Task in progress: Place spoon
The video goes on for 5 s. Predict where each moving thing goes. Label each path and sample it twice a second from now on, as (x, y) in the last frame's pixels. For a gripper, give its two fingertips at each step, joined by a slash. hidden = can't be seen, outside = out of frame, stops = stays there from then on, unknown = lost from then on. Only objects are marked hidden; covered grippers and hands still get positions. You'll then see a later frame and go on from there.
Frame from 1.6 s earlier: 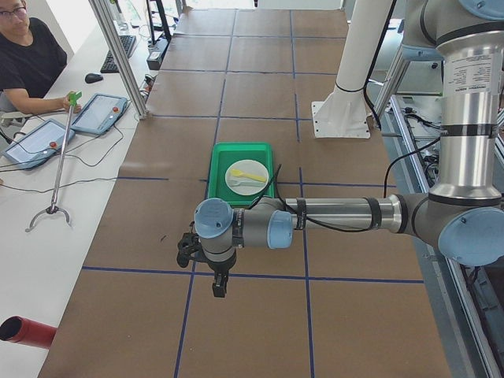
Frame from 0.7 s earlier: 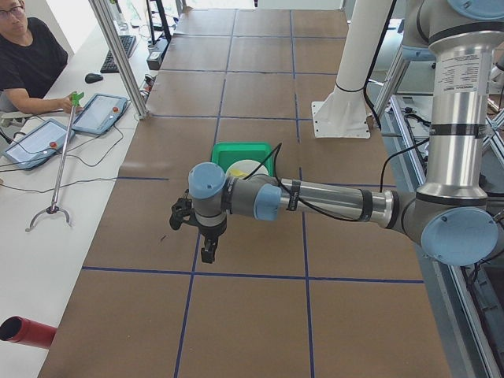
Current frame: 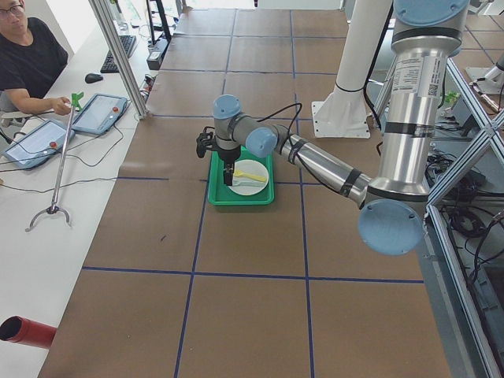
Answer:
yellow plastic spoon: (247, 175) (247, 175) (247, 175) (247, 175) (247, 175) (247, 175) (247, 174) (245, 171) (242, 161) (239, 151) (240, 150)
robot gripper: (228, 185)/(228, 181) (238, 182)/(238, 178) (245, 180)/(245, 176) (246, 178)/(246, 174) (247, 179)/(247, 175) (247, 178)/(247, 175) (247, 177)/(247, 174) (245, 173)/(245, 171) (242, 163)/(242, 161) (239, 154)/(239, 151) (241, 152)/(241, 150)

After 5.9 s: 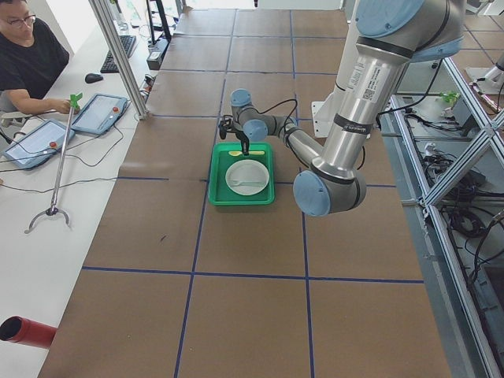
robot gripper: (246, 155)/(246, 153) (245, 154)/(245, 151) (240, 154)/(240, 150) (220, 157)/(221, 153) (207, 170)/(208, 166) (212, 216)/(213, 212) (217, 263)/(217, 258) (221, 293)/(221, 287) (222, 291)/(222, 285) stops

